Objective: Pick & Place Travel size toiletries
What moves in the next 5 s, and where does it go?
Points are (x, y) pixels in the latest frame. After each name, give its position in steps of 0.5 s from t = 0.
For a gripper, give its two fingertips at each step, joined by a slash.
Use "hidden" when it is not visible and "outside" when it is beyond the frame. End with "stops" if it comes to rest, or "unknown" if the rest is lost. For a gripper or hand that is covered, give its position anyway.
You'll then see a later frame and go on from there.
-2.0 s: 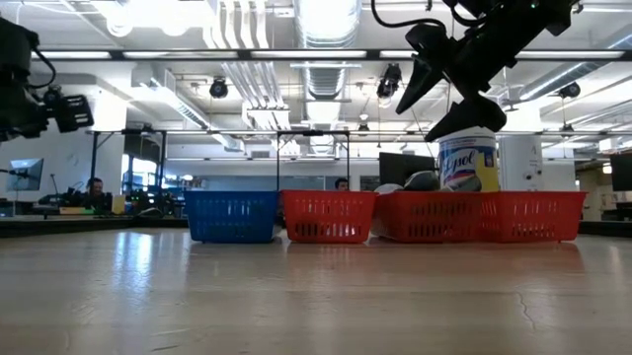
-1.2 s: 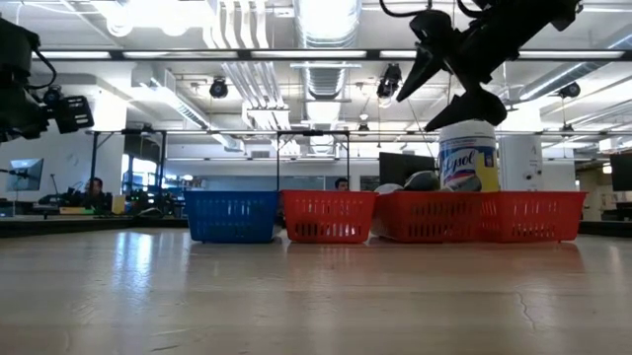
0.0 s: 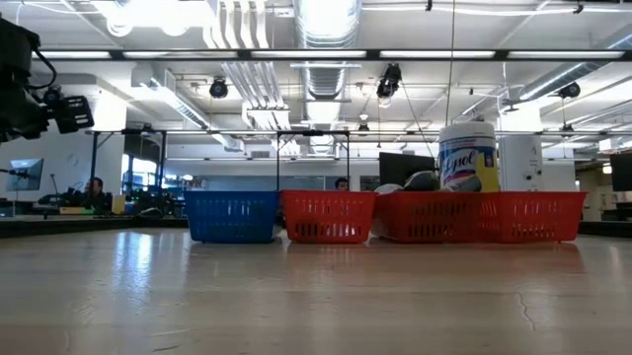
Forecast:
robot's right gripper: outside (523, 60)/(551, 66) (519, 120)/(548, 126) stops

